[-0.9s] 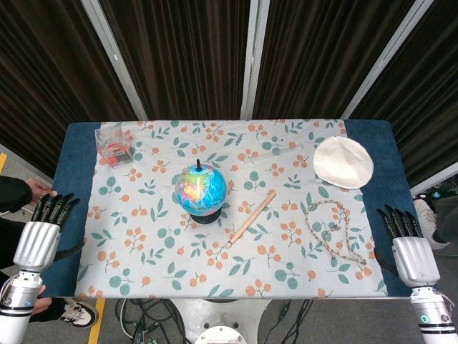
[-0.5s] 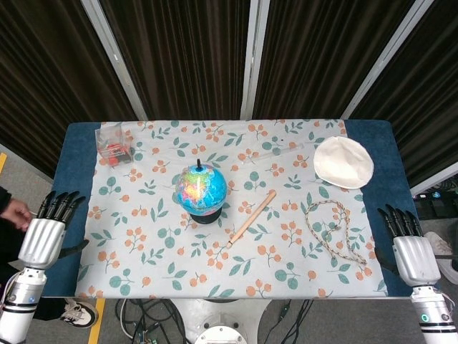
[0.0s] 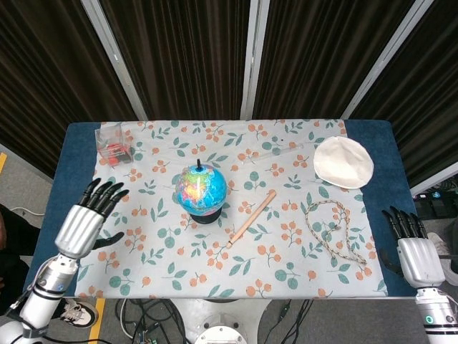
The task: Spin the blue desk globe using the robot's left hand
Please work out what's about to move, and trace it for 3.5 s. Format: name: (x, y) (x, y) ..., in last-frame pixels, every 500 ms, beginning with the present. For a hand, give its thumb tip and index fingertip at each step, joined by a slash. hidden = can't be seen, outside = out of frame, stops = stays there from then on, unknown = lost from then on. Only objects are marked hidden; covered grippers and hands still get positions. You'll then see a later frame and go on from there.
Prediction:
left robot hand: (124, 234)/(129, 191) (165, 239)/(180, 200) (187, 239)/(207, 203) (176, 236)/(193, 199) (154, 228)/(166, 187) (177, 233)/(195, 195) (187, 234)/(206, 198) (162, 233)/(176, 193)

